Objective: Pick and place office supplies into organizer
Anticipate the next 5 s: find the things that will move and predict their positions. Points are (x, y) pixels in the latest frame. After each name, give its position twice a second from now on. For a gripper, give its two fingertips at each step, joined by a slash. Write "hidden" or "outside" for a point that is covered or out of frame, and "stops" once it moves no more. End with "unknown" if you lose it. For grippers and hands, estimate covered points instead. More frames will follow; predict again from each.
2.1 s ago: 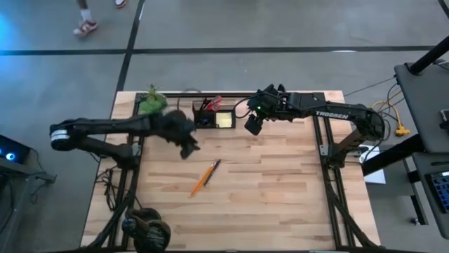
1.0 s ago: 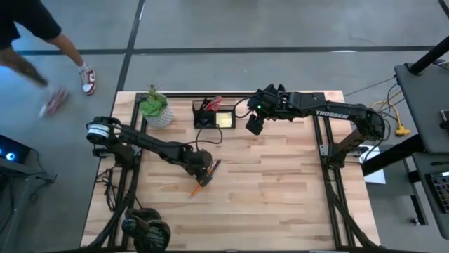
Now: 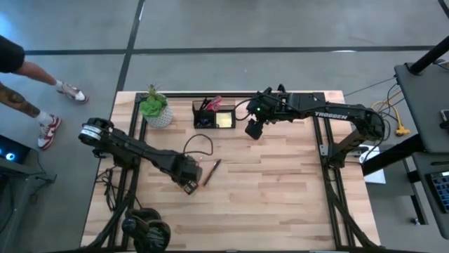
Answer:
orange pencil: (191, 174) (190, 174) (190, 174) (189, 175) (189, 176) (189, 176) (189, 176) (189, 176) (189, 177) (189, 179) (205, 193)
robot's left gripper: (184, 180)/(186, 183) (180, 189)/(180, 189) (180, 193)/(180, 193) (180, 190)/(180, 190) (181, 191)/(181, 191) (184, 196)/(184, 196) (181, 195)/(181, 195) (179, 197)/(179, 197) (184, 199)/(184, 199) (183, 196)/(183, 196) (187, 198)/(187, 198)

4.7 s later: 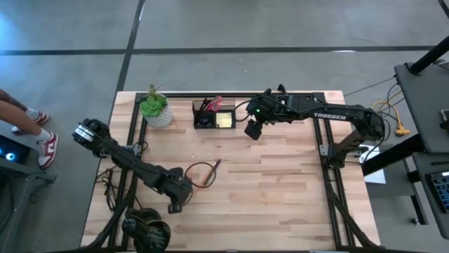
orange pencil: (189, 180) (215, 201) (209, 223) (206, 234) (206, 233) (209, 227) (210, 226) (210, 226) (210, 226) (210, 224) (210, 215)
robot's left gripper: (185, 196)/(185, 196) (187, 197)/(187, 197) (184, 208)/(184, 208) (187, 232)/(187, 232) (194, 225)/(194, 225) (196, 212)/(196, 212) (202, 207)/(202, 207) (201, 209)/(201, 209) (201, 205)/(201, 205) stops
robot's right gripper: (248, 122)/(254, 113) (245, 130)/(250, 123) (255, 161)/(256, 152) (258, 165)/(260, 157) (254, 161)/(256, 152) (256, 164)/(258, 156) (260, 171)/(262, 162) (259, 171)/(261, 162) (258, 170)/(260, 161) stops

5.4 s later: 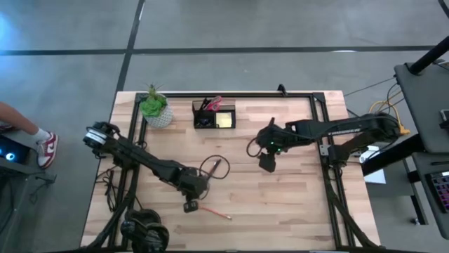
orange pencil: (212, 211) (212, 211) (212, 211) (212, 211) (212, 211) (212, 209) (211, 204) (211, 199) (209, 202) (208, 201) (205, 199)
robot's left gripper: (199, 198)/(199, 198) (189, 203)/(189, 203) (192, 204)/(192, 204) (193, 204)/(193, 204) (193, 204)/(193, 204) (192, 206)/(192, 206) (192, 204)/(192, 204) (194, 203)/(194, 203) (190, 210)/(190, 210) stops
robot's right gripper: (257, 158)/(260, 149) (255, 160)/(259, 151) (250, 161)/(255, 154) (250, 160)/(255, 153) (250, 160)/(255, 152) (253, 163)/(257, 154) (253, 185)/(254, 175) (238, 204)/(238, 192) (234, 201)/(234, 190) stops

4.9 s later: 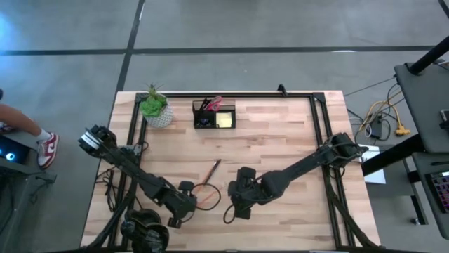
orange pencil: (205, 199) (204, 198) (204, 198) (204, 198) (204, 197) (204, 197) (204, 197) (204, 197) (203, 190) (198, 163) (196, 155)
orange pencil: (205, 179) (205, 179) (205, 179) (205, 179) (205, 179) (205, 179) (205, 179) (205, 179) (206, 179) (213, 174) (223, 140)
robot's left gripper: (192, 211)/(192, 211) (193, 211)/(193, 211) (193, 210)/(193, 210) (193, 209)/(193, 209) (194, 207)/(194, 207) (194, 207)/(194, 207) (194, 207)/(194, 207) (194, 207)/(194, 207) (194, 207)/(194, 207) (191, 199)/(191, 199) (192, 187)/(192, 187)
robot's right gripper: (233, 199)/(235, 188) (232, 195)/(233, 184) (231, 183)/(229, 172) (226, 184)/(224, 174) (225, 183)/(222, 173) (225, 183)/(223, 174) (223, 182)/(222, 176) (223, 181)/(222, 178) (225, 180)/(224, 179) (226, 170)/(226, 170) (239, 125)/(239, 125)

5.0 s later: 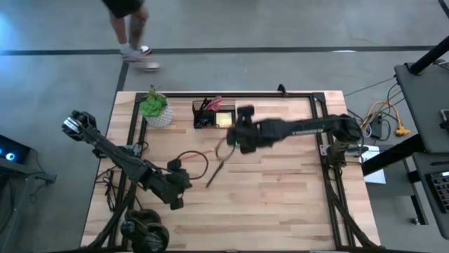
orange pencil: (223, 140) (215, 103) (210, 105) (208, 107) stops
robot's left gripper: (192, 187)/(192, 187) (193, 184)/(193, 184) (194, 181)/(194, 181) (195, 178)/(195, 178) (196, 176)/(196, 176) (196, 176)/(196, 176) (195, 176)/(195, 176) (195, 179)/(195, 179) (192, 186)/(192, 186) (191, 188)/(191, 188) (195, 188)/(195, 188)
robot's right gripper: (239, 125)/(239, 125) (241, 97)/(241, 97) (234, 94)/(234, 94) (228, 92)/(228, 91) (228, 97)/(227, 96) (219, 94)/(218, 92) (218, 98)/(215, 91) (217, 141)/(219, 134) (231, 168)/(236, 162) (229, 171)/(234, 165) (237, 167)/(241, 162)

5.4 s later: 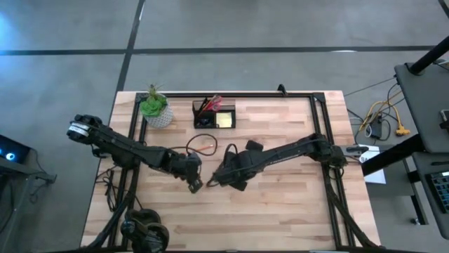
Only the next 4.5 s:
robot's left gripper: (200, 178)/(200, 178) (210, 167)/(210, 167) (224, 160)/(224, 160) (226, 161)/(226, 161) (213, 152)/(213, 152) (187, 160)/(188, 161) (174, 155)/(178, 158) (177, 154)/(178, 154) (181, 154)/(181, 154) (177, 156)/(178, 156)
robot's right gripper: (244, 166)/(247, 160) (271, 146)/(275, 141) (272, 154)/(277, 150) (274, 164)/(279, 161) (277, 168)/(281, 164) (276, 167)/(280, 163) (273, 162)/(277, 158) (267, 161)/(271, 158) stops

